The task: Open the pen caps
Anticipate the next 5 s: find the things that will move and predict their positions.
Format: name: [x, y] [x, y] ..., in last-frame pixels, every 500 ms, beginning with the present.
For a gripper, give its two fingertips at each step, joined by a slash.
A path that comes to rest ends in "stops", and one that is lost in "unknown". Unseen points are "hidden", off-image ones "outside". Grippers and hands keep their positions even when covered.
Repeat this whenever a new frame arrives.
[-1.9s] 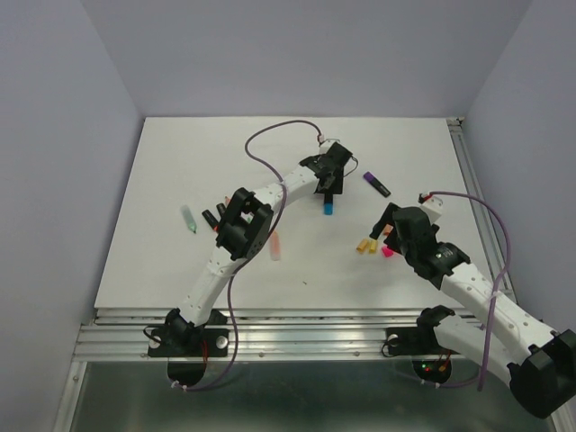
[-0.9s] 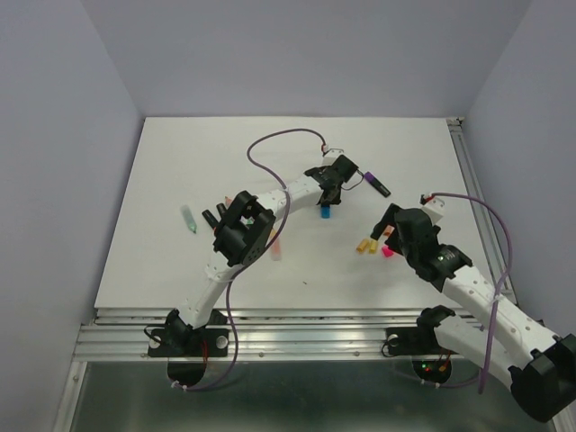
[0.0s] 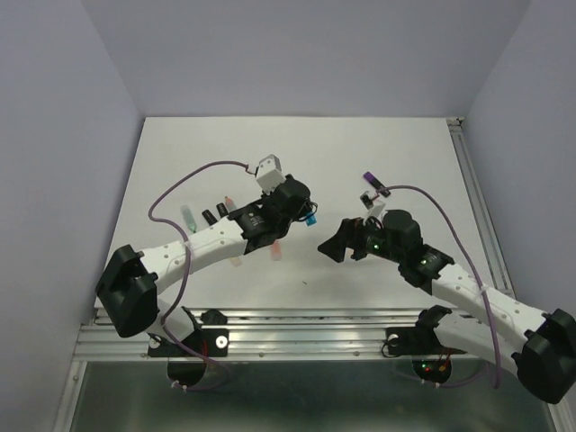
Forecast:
black highlighter with blue tip: [304, 207] hidden hidden hidden hidden [313, 252] [311, 242] [299, 221] [296, 215] stops
blue cap: [311, 220] hidden hidden hidden hidden [324, 265] [320, 255] [307, 235] [303, 231] stops
robot's left gripper: [299, 202]/[307, 197] [295, 217]/[304, 211] [297, 215]/[306, 209] [299, 213]/[307, 207] [300, 192]/[307, 188] [262, 164]/[262, 164] [267, 197]/[291, 187] [290, 215]/[309, 206] [302, 208]/[306, 206] [304, 207]/[308, 206] [294, 175]/[298, 174]
robot's right gripper: [318, 247]/[336, 241] [302, 233]/[318, 230] [301, 232]/[311, 231] [302, 231]/[304, 231] [312, 246]/[315, 246] [317, 276]/[319, 276] [309, 257]/[312, 257] [297, 239]/[299, 239] [294, 236]/[296, 235] [294, 234]/[296, 234] [289, 248]/[290, 247]

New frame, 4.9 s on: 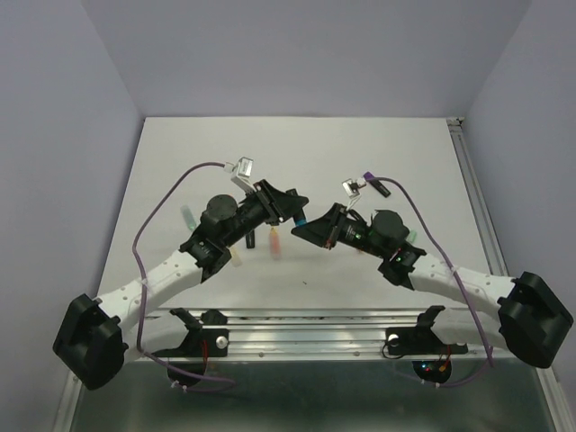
black highlighter with blue tip: [296, 207] [294, 228] [293, 239] [293, 228] [291, 221] [290, 219] [288, 211] [271, 198] [251, 216] [241, 233] [238, 239]
blue cap: [301, 225] [303, 244] [303, 255] [302, 246] [299, 240] [299, 241] [305, 246] [307, 249] hidden hidden hidden
robot's left gripper: [301, 196]/[305, 195] [268, 155]/[268, 155] [270, 190]/[287, 186] [295, 212]/[305, 215] [303, 219]/[305, 222] [303, 219]/[304, 220] [307, 214]/[307, 214] [280, 186]/[283, 185] [246, 224]/[250, 222] [238, 233]/[243, 231] [229, 234]/[249, 226]
robot's right gripper: [290, 234]/[291, 234] [290, 284]/[290, 282] [295, 254]/[297, 252] [291, 247]/[294, 245] [287, 242]/[289, 241] [288, 250]/[290, 247] [294, 251]/[296, 247] [310, 251]/[314, 250] [352, 244]/[356, 245] [348, 243]/[357, 245] [336, 229]/[364, 234]

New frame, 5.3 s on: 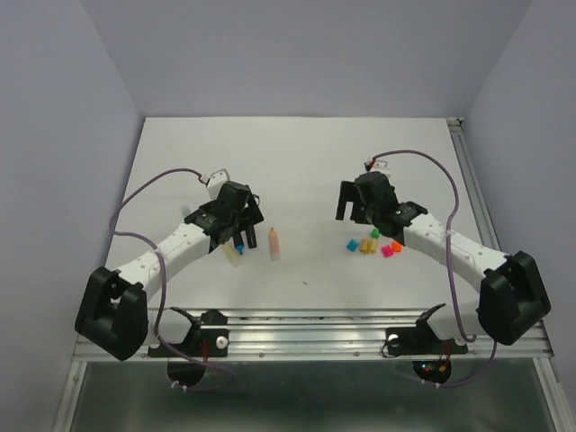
black highlighter with purple tip: hidden [379, 186] [379, 186] [371, 191] [316, 228] [307, 228] [305, 233] [303, 239] [301, 241] [301, 249] [303, 277]
purple cap: hidden [368, 176] [368, 176] [365, 179] [305, 215] [298, 212] hidden hidden hidden hidden [268, 214]
robot's left gripper: [229, 226]/[256, 215] [237, 218]/[264, 211] [240, 214]/[266, 208] [244, 214]/[270, 209] [266, 217]/[286, 214] [285, 223]/[303, 222] [286, 222]/[302, 220] [289, 224]/[298, 222] [296, 224]/[298, 223] [290, 230]/[292, 229] [269, 209]/[270, 207]
robot's right gripper: [340, 208]/[370, 210] [360, 175]/[387, 174] [364, 189]/[386, 186] [366, 192]/[372, 192] [313, 228]/[318, 225] [301, 230]/[306, 226] [297, 238]/[302, 233] [297, 243]/[301, 239] [297, 243]/[302, 239] [297, 254]/[301, 249] [302, 290]/[305, 286]

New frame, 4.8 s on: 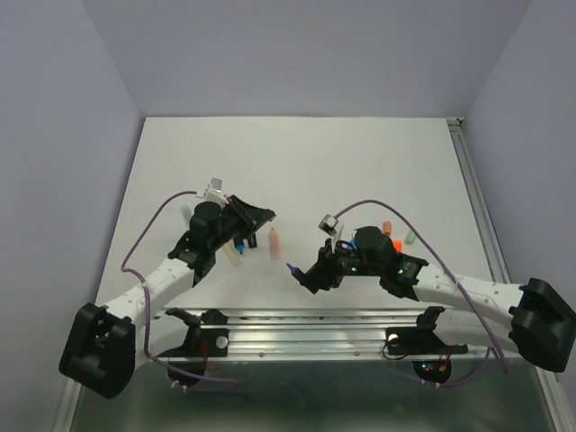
black highlighter with purple tip: [302, 278] [305, 276] [291, 249] [278, 240] [268, 236] stops
purple cap: [271, 216] [264, 211] hidden hidden hidden hidden hidden hidden [359, 234] stops
pale orange highlighter: [275, 244] [275, 244] [275, 244] [268, 244] [262, 245] stops
robot's left gripper: [271, 215]/[273, 212] [262, 208]/[265, 206] [250, 217]/[253, 215] [242, 219]/[245, 217] [242, 220]/[245, 217] [259, 227]/[262, 225] [319, 227]/[323, 226] [356, 222]/[360, 222] [359, 231]/[365, 231] [344, 226]/[367, 225] [247, 206]/[273, 193]
robot's right gripper: [300, 282]/[303, 278] [301, 280]/[305, 276] [283, 247]/[290, 245] [277, 238]/[285, 238] [262, 235]/[276, 234] [288, 200]/[317, 206] [366, 220]/[392, 238] [380, 224]/[404, 244] [381, 224]/[405, 244] [381, 226]/[405, 246] [377, 231]/[403, 249]

